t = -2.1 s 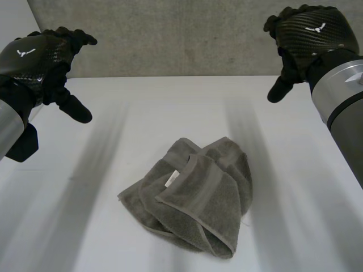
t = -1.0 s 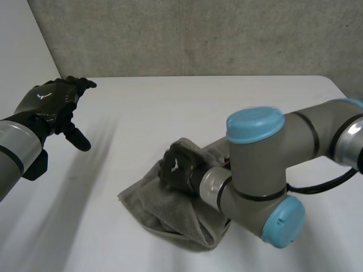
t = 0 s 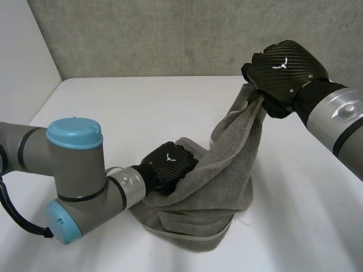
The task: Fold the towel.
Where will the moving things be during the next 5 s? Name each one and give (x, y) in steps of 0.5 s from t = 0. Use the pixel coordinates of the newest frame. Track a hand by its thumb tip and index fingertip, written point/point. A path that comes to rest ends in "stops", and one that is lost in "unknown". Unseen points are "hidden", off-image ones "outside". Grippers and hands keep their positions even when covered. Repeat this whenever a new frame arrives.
gray towel: (204, 182) (216, 153) (232, 122) (224, 126) (162, 92) (166, 164) (169, 164) (173, 145) (192, 50) (174, 155) (189, 138)
left robot hand: (173, 192)/(196, 163) (162, 135)/(180, 98) (153, 107)/(167, 61) (164, 128)/(173, 101) (107, 109)/(114, 81) (132, 200)/(154, 146) (134, 186)/(159, 156) (137, 160)/(147, 144) (96, 37)/(102, 17) (126, 201)/(147, 163) (114, 199)/(134, 158)
right robot hand: (260, 100)/(246, 77) outside outside outside (242, 62)/(229, 36) (249, 147)/(236, 127) (260, 152)/(248, 133) (262, 128)/(249, 109) (278, 45)/(267, 24) (263, 155)/(252, 136) (277, 96)/(269, 73)

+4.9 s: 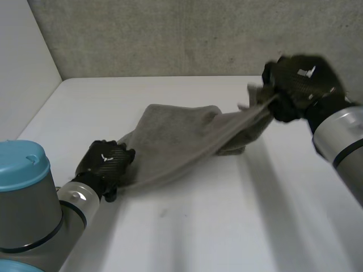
gray towel: (183, 141) (213, 128) (182, 151) (172, 107) (163, 63) (178, 102) (191, 134) (195, 142) (200, 150) (203, 156) (203, 156)
left robot hand: (111, 198)/(133, 154) (125, 204)/(138, 173) (77, 133)/(86, 108) (80, 106)/(89, 81) (84, 79)/(92, 54) (94, 125)/(105, 99) (103, 160)/(117, 134) (110, 149)/(126, 123) (117, 139)/(134, 112) (121, 136)/(139, 102) (117, 154)/(130, 100)
right robot hand: (275, 105)/(267, 82) (284, 61)/(278, 34) (295, 148)/(275, 125) (269, 112)/(254, 88) (243, 76)/(233, 52) (271, 116)/(262, 94) (294, 146)/(286, 126) (295, 137)/(287, 114) (296, 127)/(288, 103) (299, 131)/(289, 103) (309, 179)/(294, 139)

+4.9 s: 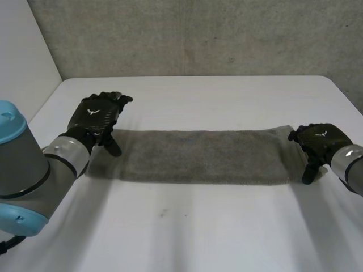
gray towel: (203, 156) (203, 156) (203, 156) (203, 156) (214, 156) (212, 159) (206, 162) (200, 165) (200, 164) (176, 166) (174, 168)
left robot hand: (118, 154)/(132, 99) (112, 156)/(122, 102) (113, 156)/(123, 101) (113, 156)/(124, 101) (113, 156)/(124, 101) (121, 156)/(133, 101) (130, 156)/(144, 101) (139, 156)/(155, 101) (150, 180)/(162, 132) (114, 173)/(127, 121) (135, 158)/(143, 104)
right robot hand: (307, 181)/(290, 137) (318, 172)/(308, 148) (328, 171)/(319, 144) (320, 183)/(310, 155) (334, 172)/(324, 151) (310, 174)/(298, 147) (274, 180)/(259, 145) (239, 186)/(220, 143) (261, 184)/(248, 157) (159, 203)/(143, 183) (187, 175)/(170, 131)

